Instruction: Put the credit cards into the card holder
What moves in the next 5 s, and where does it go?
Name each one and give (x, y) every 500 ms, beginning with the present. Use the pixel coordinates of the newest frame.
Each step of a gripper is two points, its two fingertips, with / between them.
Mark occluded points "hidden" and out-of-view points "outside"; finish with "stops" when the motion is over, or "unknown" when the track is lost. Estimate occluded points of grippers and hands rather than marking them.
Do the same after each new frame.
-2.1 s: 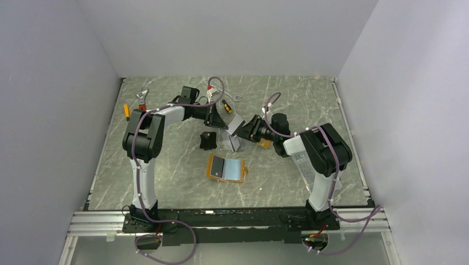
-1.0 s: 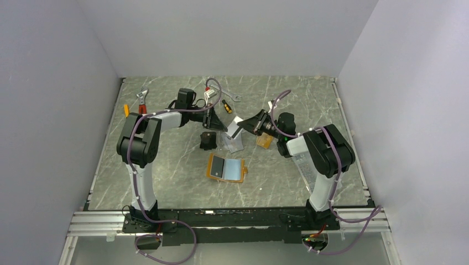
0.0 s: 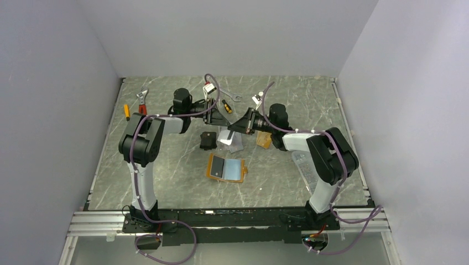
silver card with black stripe: (226, 136) (230, 138) (234, 133) (237, 137) (239, 142) (242, 158) (245, 169) stops
robot's left gripper: (230, 125)/(229, 124) (230, 127)/(230, 127) (229, 131)/(230, 131) (228, 136)/(229, 136) (223, 132)/(225, 133) (219, 151)/(222, 154) (210, 157)/(213, 159) (210, 162)/(213, 163) stops
robot's right gripper: (229, 128)/(229, 128) (233, 127)/(233, 127) (237, 127)/(238, 127) (241, 123)/(241, 123) (242, 129)/(243, 129) (242, 157)/(242, 157) (245, 161)/(245, 161) stops

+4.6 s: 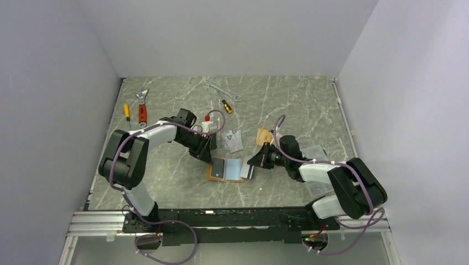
silver card with black stripe: (248, 168) (247, 169) (248, 170) (248, 170) (247, 170) (245, 170) (240, 170) (236, 171) (229, 170) stops
robot's right gripper: (248, 162)/(248, 162) (247, 162)/(248, 162) (248, 163)/(248, 163) (249, 163)/(249, 163) (248, 162)/(248, 162) (246, 163)/(246, 163) (244, 160)/(244, 160) (232, 161)/(232, 161) (225, 158)/(225, 158) (223, 161)/(223, 161) (228, 165)/(228, 165)

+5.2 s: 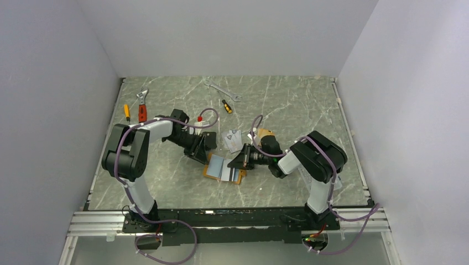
orange card holder with clear sleeves: (223, 169) (225, 169) (227, 169) (227, 169) (227, 169) (226, 169) (226, 169) (229, 172) (231, 173) stops
robot's left gripper: (206, 162)/(209, 163) (208, 165)/(208, 165) (211, 174)/(211, 174) (213, 172)/(214, 172) (206, 157)/(207, 158) (207, 148)/(207, 151) (211, 156)/(209, 160) (212, 161)/(210, 164) (210, 166)/(210, 169) (211, 173)/(210, 175) (212, 176)/(211, 177)
robot's right gripper: (228, 165)/(228, 165) (231, 166)/(231, 166) (234, 161)/(234, 161) (235, 160)/(235, 160) (232, 160)/(232, 160) (232, 161)/(232, 161) (232, 161)/(233, 161) (233, 159)/(233, 159) (237, 162)/(237, 162) stops

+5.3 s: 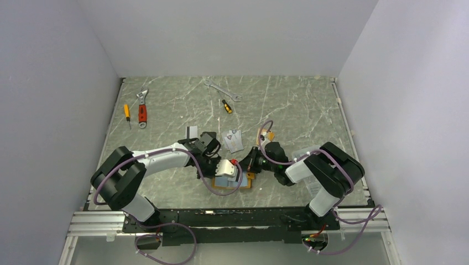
silver card with black stripe: (236, 173) (237, 173) (241, 176) (247, 179) (252, 180) (252, 179) (251, 170) (247, 163) (236, 162) (226, 158) (226, 155)
robot's left gripper: (213, 177)/(212, 179) (213, 178)/(213, 178) (214, 178)/(214, 178) (211, 180)/(211, 180) (211, 180)/(211, 180) (212, 180)/(212, 180) (214, 183)/(214, 183) (212, 170)/(212, 170) (217, 160)/(217, 166) (220, 155)/(217, 159) (218, 154)/(211, 164)
robot's right gripper: (235, 166)/(236, 166) (235, 166)/(235, 166) (238, 161)/(239, 161) (250, 182)/(250, 182) (252, 171)/(252, 171) (250, 167)/(250, 167) (248, 159)/(248, 159) (241, 155)/(241, 155) (232, 152)/(232, 152) (221, 146)/(221, 146) (225, 143)/(225, 143)

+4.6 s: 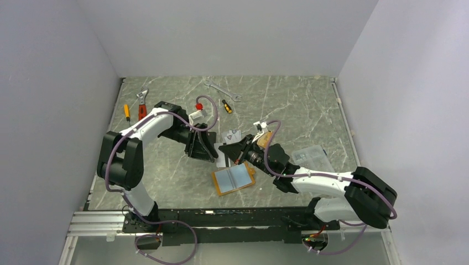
silver card with black stripe: (224, 157) (227, 155) (224, 152) (220, 150) (220, 151) (220, 153) (225, 160) (235, 171) stops
robot's left gripper: (218, 155)/(215, 159) (217, 156)/(211, 166) (218, 152)/(216, 159) (218, 151)/(217, 154) (217, 153)/(217, 153) (216, 151)/(216, 151) (218, 158)/(218, 163) (222, 175)/(221, 182) (220, 182)/(219, 189) (220, 185)/(219, 189) (220, 186)/(219, 188)
robot's right gripper: (219, 147)/(219, 147) (227, 140)/(227, 140) (221, 143)/(221, 143) (216, 139)/(216, 139) (218, 141)/(218, 140) (220, 145)/(220, 145) (231, 162)/(231, 162) (237, 169)/(237, 169) (238, 170)/(238, 170) (238, 172)/(238, 172) (239, 168)/(240, 168)

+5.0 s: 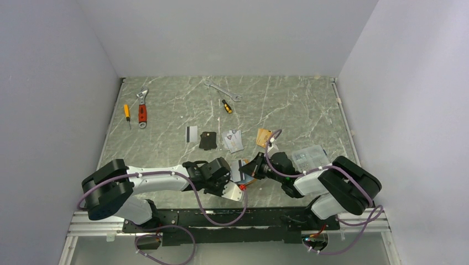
silver card with black stripe: (238, 171) (239, 170) (238, 171) (237, 175) (234, 175) (233, 176) (232, 176) hidden hidden hidden (226, 181)
robot's left gripper: (220, 186)/(219, 188) (220, 187)/(220, 188) (220, 187)/(220, 188) (220, 188)/(220, 188) (220, 188)/(220, 188) (220, 188)/(220, 188) (220, 188)/(220, 188) (220, 187)/(220, 187) (219, 187)/(219, 187) (215, 183)/(215, 183) (213, 175)/(213, 175)
robot's right gripper: (239, 168)/(240, 168) (240, 167)/(240, 168) (240, 169)/(240, 169) (239, 174)/(240, 174) (234, 174)/(235, 174) (235, 174)/(235, 174) (234, 175)/(235, 175) (229, 176)/(238, 175) (223, 176)/(234, 174) (224, 178)/(230, 177) (225, 174)/(236, 173)

